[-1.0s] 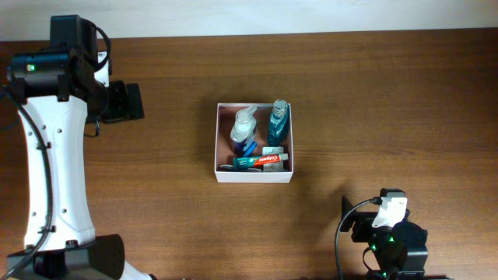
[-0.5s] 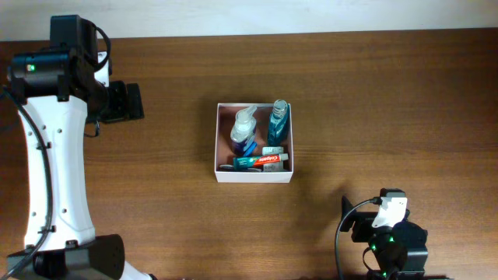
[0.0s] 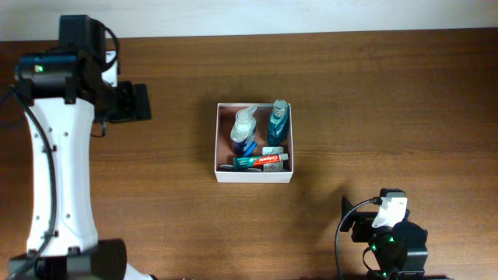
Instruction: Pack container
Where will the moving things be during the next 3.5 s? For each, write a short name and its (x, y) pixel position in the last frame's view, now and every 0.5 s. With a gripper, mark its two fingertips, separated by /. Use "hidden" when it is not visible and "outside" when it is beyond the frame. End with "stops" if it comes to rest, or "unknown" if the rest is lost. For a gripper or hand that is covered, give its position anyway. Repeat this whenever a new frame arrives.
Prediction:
robot's left gripper: (94, 119)/(142, 112) (81, 103)/(137, 99) (109, 185)/(154, 179) (122, 197)/(164, 192) stops

